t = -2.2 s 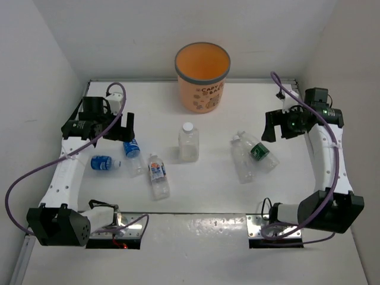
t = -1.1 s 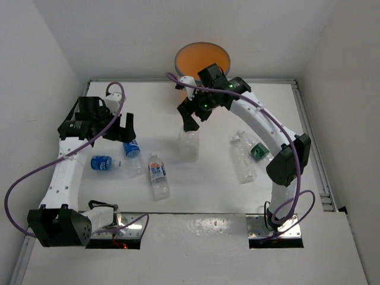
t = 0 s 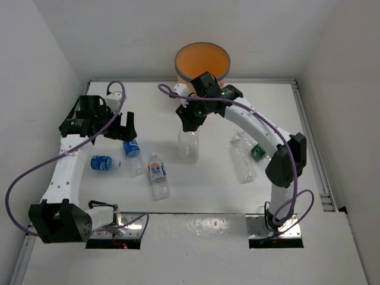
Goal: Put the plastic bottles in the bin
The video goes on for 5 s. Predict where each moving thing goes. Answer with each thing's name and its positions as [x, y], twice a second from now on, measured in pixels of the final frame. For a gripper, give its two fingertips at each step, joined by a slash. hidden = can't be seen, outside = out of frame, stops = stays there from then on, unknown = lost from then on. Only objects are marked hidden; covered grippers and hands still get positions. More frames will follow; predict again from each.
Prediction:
square clear bottle with white cap: [188, 145] [200, 82] [216, 36] [208, 60] [202, 67] stops
clear bottle with green label: [259, 151] [259, 151] [259, 151] [259, 151] [259, 151] [260, 152] [263, 148] [266, 103] [249, 49] [223, 49] [218, 69]
clear bottle with blue label: [133, 156] [133, 156] [133, 156] [133, 156] [133, 156] [133, 156] [133, 156] [133, 155] [133, 128] [142, 84] [167, 51]
robot's left gripper: [117, 130]/[136, 135] [117, 130]/[136, 134] [118, 130]/[137, 135] [119, 131]/[138, 135] [130, 151]/[147, 153] [128, 150]/[146, 152] [119, 142]/[137, 141] [123, 151]/[137, 148] [134, 141]/[142, 140] [131, 74]/[140, 75] [164, 44]/[172, 47]
robot's right gripper: [185, 129]/[189, 123] [208, 59]/[216, 53] [228, 26]/[238, 22] [214, 56]/[233, 50] [240, 94]/[254, 86] [250, 153]/[262, 144] [254, 155]/[263, 148] [253, 100]/[265, 94] [233, 36]/[246, 33] [213, 37]/[225, 35] [210, 59]/[228, 56]

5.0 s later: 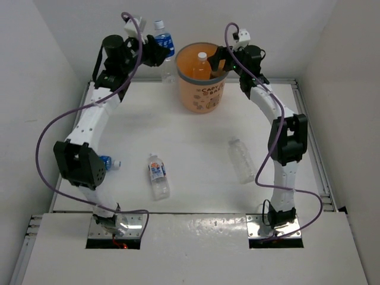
clear bottle with green label: [218, 69] [218, 73] [216, 76] [216, 77] [216, 77] [216, 77] [216, 77] hidden [216, 77] stops
clear bottle with blue label: [165, 52] [186, 50] [193, 75] [193, 79] [192, 78] [192, 78] [191, 80] [190, 78] stops
clear unlabelled bottle: [242, 160] [244, 159] [244, 159] [244, 159] [236, 112] [221, 36] [203, 57] [201, 70] hidden hidden hidden
clear bottle with blue, white and orange label: [158, 176] [158, 176] [158, 176] [158, 176] [158, 176] [158, 176] [158, 176] [158, 176] [160, 172] [170, 111] [182, 36]
robot's left gripper: [161, 46]/[170, 49] [182, 36]/[191, 40] [169, 37]/[187, 44] [113, 41]/[137, 47] [119, 99]/[138, 102] [128, 112]/[145, 114] [139, 135]/[157, 137] [145, 153]/[163, 153] [149, 168]/[167, 168] [166, 98]/[179, 98] [166, 13]/[181, 15]
robot's right gripper: [210, 58]/[227, 54] [242, 69]/[261, 64] [234, 138]/[251, 132] [233, 154]/[246, 149] [220, 96]/[230, 92] [214, 20]/[225, 17] [194, 46]/[204, 42] [196, 58]/[215, 50] [234, 59]/[258, 49] [241, 89]/[261, 84] [245, 92]/[265, 90]

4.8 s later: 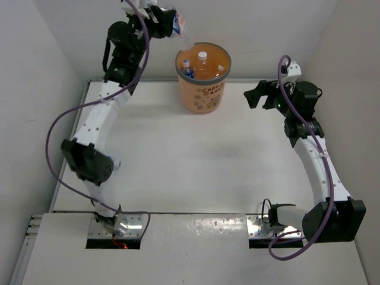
clear bottle with blue, white and orange label: [179, 28] [186, 52] [191, 62] stops
clear bottle with blue label: [94, 163] [94, 163] [94, 163] [94, 163] [94, 163] hidden hidden [131, 108] [188, 63] [208, 58] [200, 71]
robot's left gripper: [157, 9]/[173, 11] [176, 49]/[193, 50] [105, 19]/[129, 29] [110, 142]/[116, 158] [111, 143]/[113, 162] [106, 149]/[106, 167] [105, 157]/[106, 164] [161, 91]/[163, 99] [197, 22]/[202, 30] [207, 36]/[212, 40] [184, 30]/[199, 37]
robot's right gripper: [245, 92]/[265, 89] [247, 96]/[266, 95] [245, 101]/[264, 99] [243, 119]/[260, 115] [243, 124]/[261, 118] [243, 125]/[260, 120] [243, 126]/[260, 121] [244, 126]/[260, 121] [246, 125]/[262, 122] [248, 125]/[265, 123] [249, 123]/[267, 120]

